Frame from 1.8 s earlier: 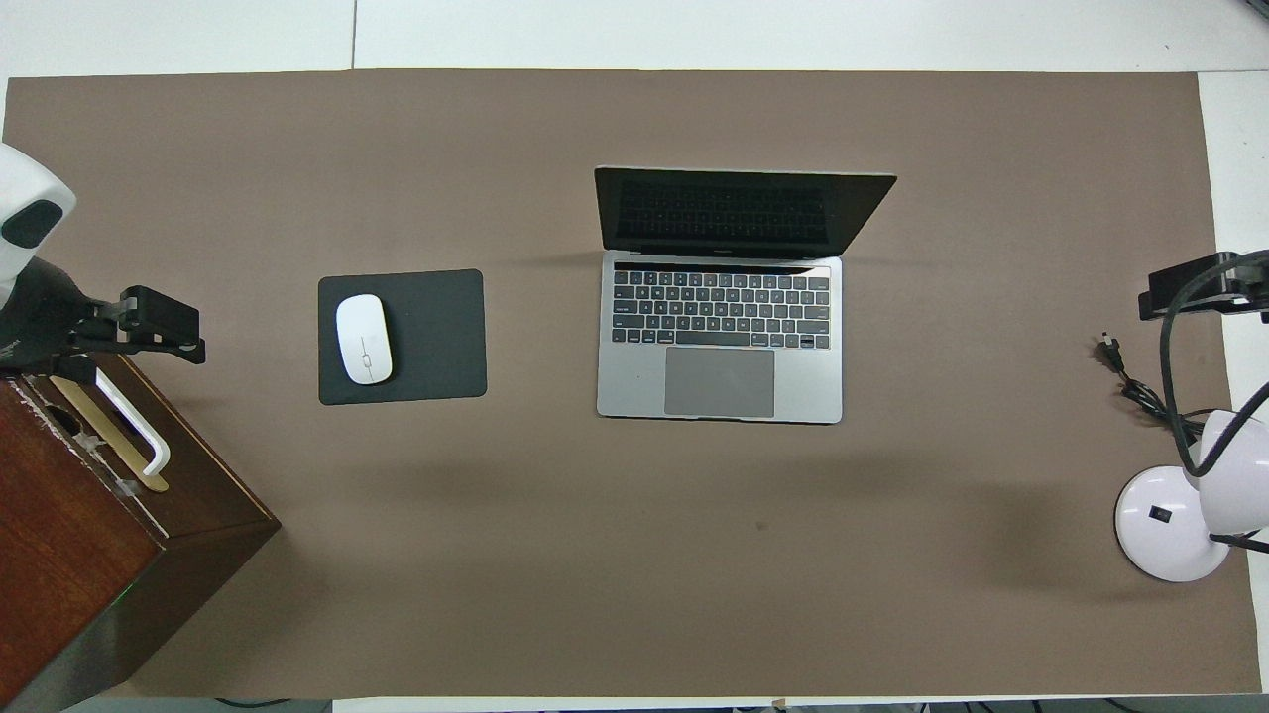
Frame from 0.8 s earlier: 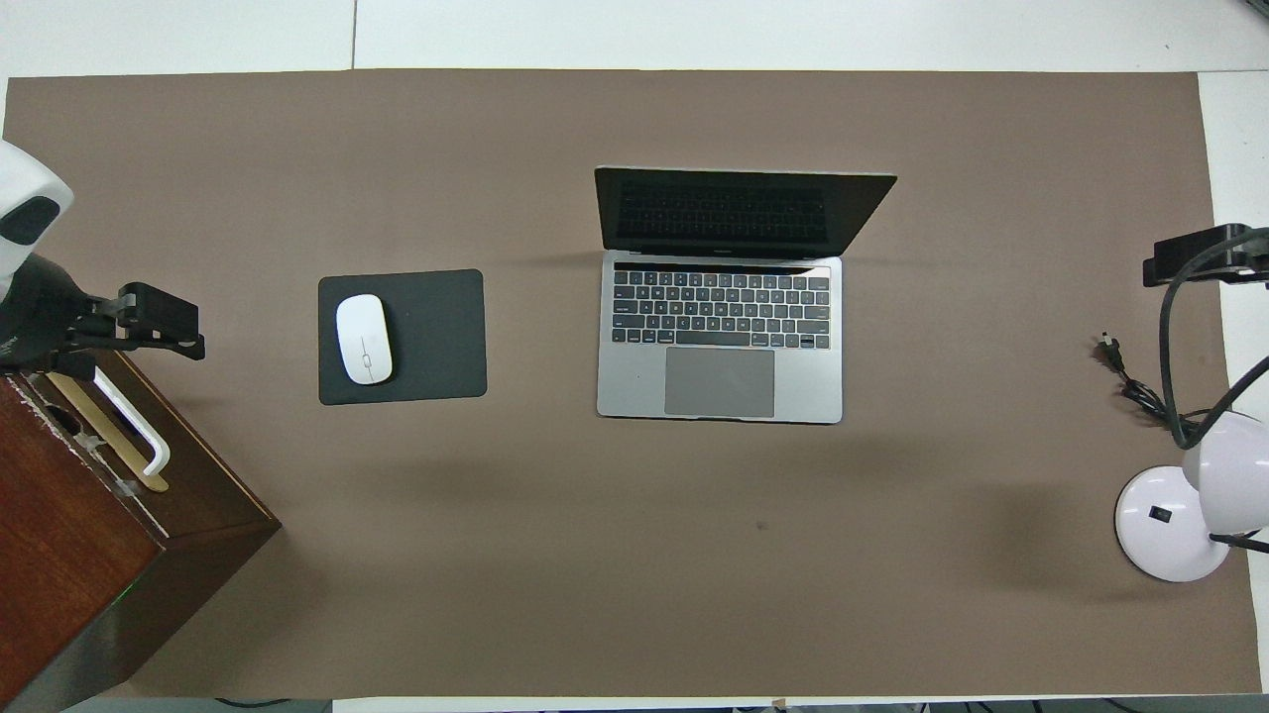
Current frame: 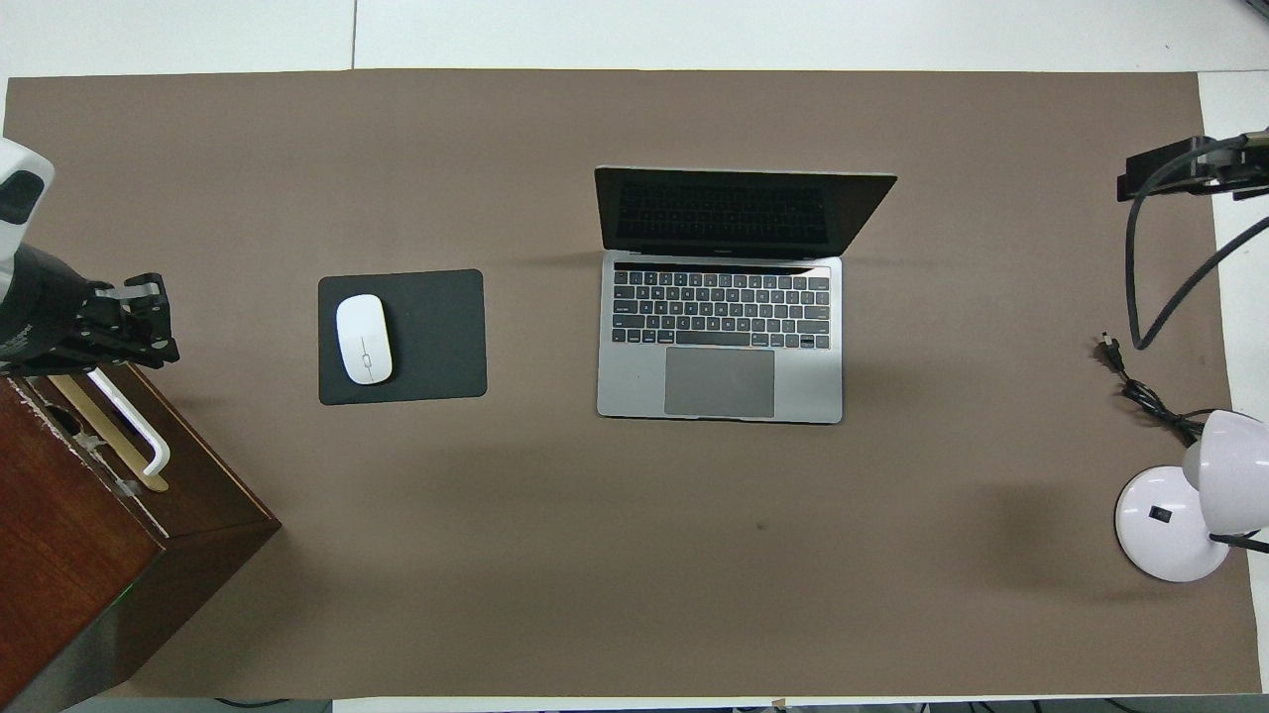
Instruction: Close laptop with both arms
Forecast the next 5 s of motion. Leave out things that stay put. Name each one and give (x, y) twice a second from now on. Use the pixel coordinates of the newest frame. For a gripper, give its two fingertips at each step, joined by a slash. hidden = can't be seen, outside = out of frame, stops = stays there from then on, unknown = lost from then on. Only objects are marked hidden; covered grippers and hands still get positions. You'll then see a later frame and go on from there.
robot's left gripper: (171, 348)/(152, 356) (247, 337)/(247, 337) (345, 330)/(345, 331) (445, 319)/(445, 320) (506, 323)/(507, 323) (562, 353)/(562, 353) (599, 369)/(600, 369) (613, 376)/(614, 376) stops
robot's right gripper: (1236, 187)/(1126, 188) (1162, 77)/(1069, 83) (1014, 34)/(956, 39) (917, 34)/(912, 35) (892, 21)/(891, 21) (805, 40)/(804, 40) (766, 68)/(765, 69) (758, 104)/(757, 104) (749, 139)/(748, 139) (753, 162)/(752, 162) (751, 182)/(750, 182)

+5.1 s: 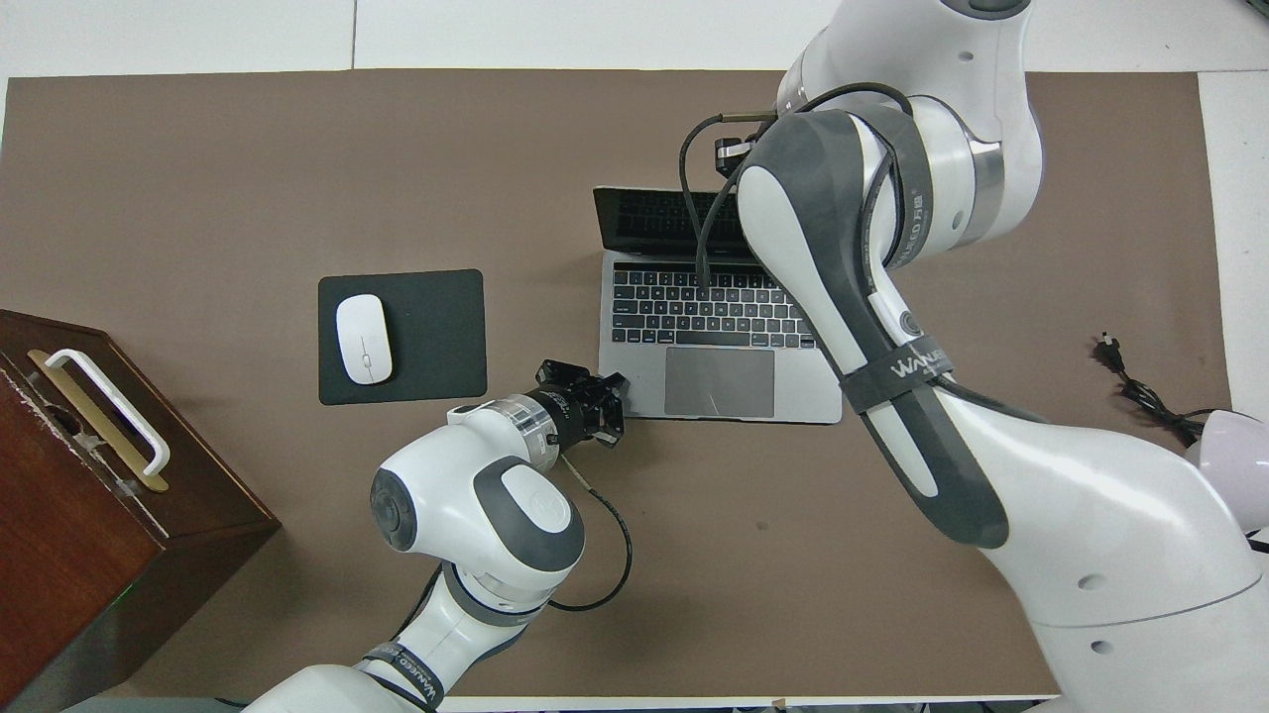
silver laptop: (730, 305) (729, 320) (728, 333) stops
robot's right gripper: (750, 189)/(749, 189) (754, 220)/(753, 219) (764, 266)/(763, 266) (766, 294)/(765, 294) (761, 327)/(760, 327) (756, 345)/(755, 344) (756, 351)/(755, 351) (750, 363)/(749, 363) (746, 368)/(745, 368) stops

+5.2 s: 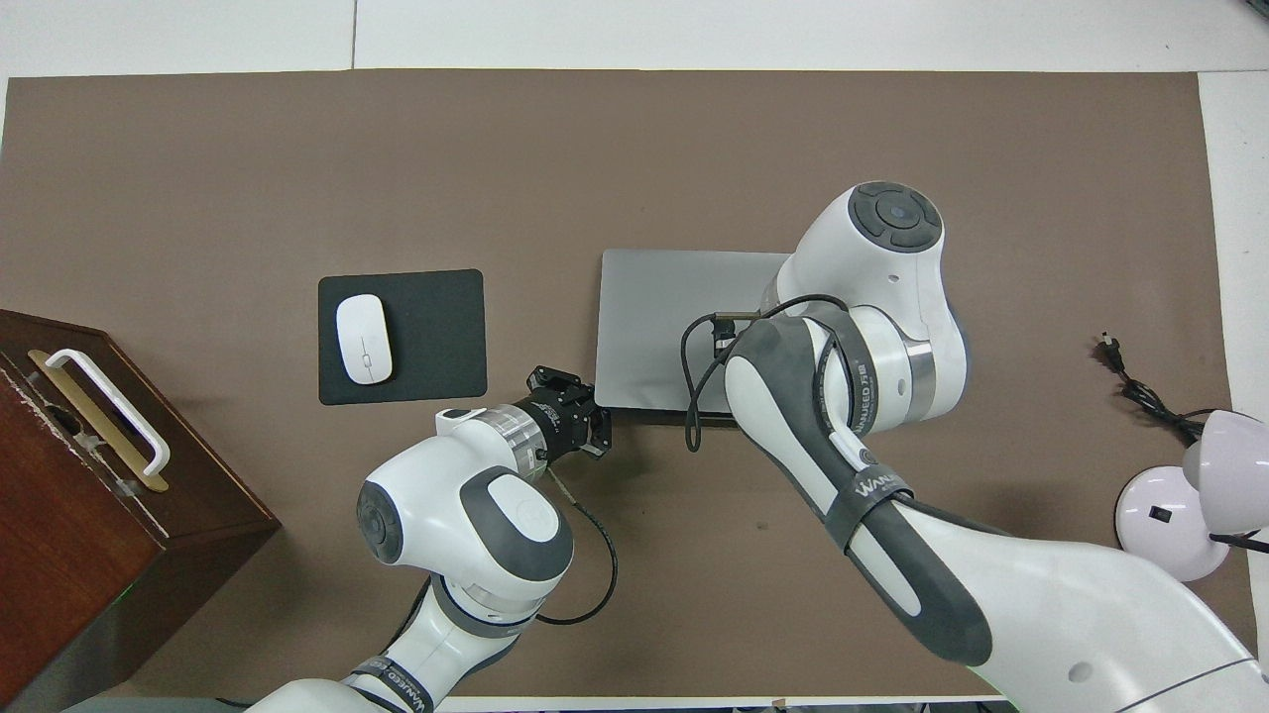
robot's left gripper: (606, 384)/(606, 384) (606, 384)/(606, 384) (606, 384)/(606, 384) (606, 384)/(606, 384) (605, 384)/(606, 384) (604, 383)/(605, 384) (585, 377)/(585, 377) (572, 363)/(572, 364) (551, 335)/(552, 335) (501, 267)/(502, 267) (446, 234)/(446, 234)
robot's right gripper: (746, 375)/(746, 374) (746, 375)/(746, 375) (744, 375)/(743, 375) (744, 377)/(743, 377) (744, 377)/(744, 377) (746, 376)/(745, 376) (753, 370)/(752, 370) (764, 360)/(764, 360) (849, 317)/(848, 317) (964, 278)/(946, 279) (1123, 254)/(1049, 269)

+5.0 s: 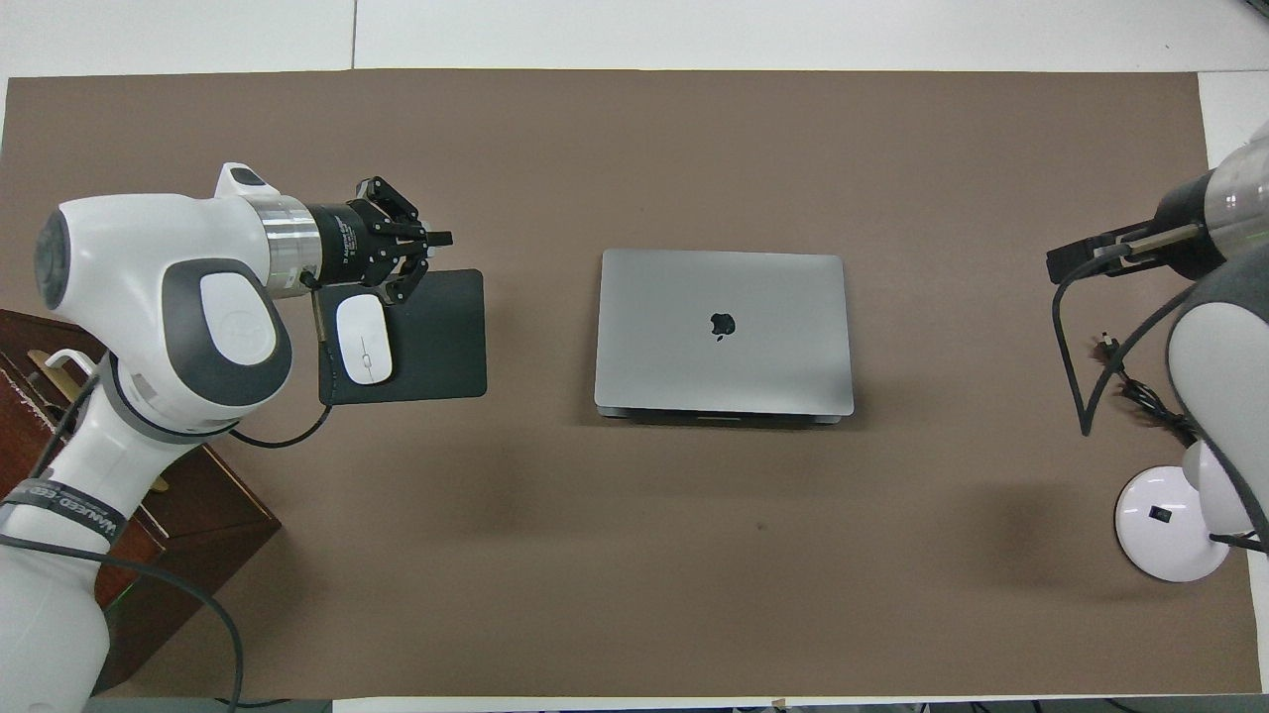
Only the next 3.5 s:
robot's left gripper: (441, 234)/(441, 234) (385, 262)/(385, 263) (320, 320)/(313, 328) (247, 348)/(171, 397) (202, 396)/(100, 439) (190, 392)/(92, 434) (208, 369)/(114, 403) (214, 355)/(120, 388)
robot's right gripper: (1138, 251)/(1055, 269) (1192, 255)/(1086, 277) (1190, 274)/(1081, 287) (1257, 274)/(1138, 283) stops

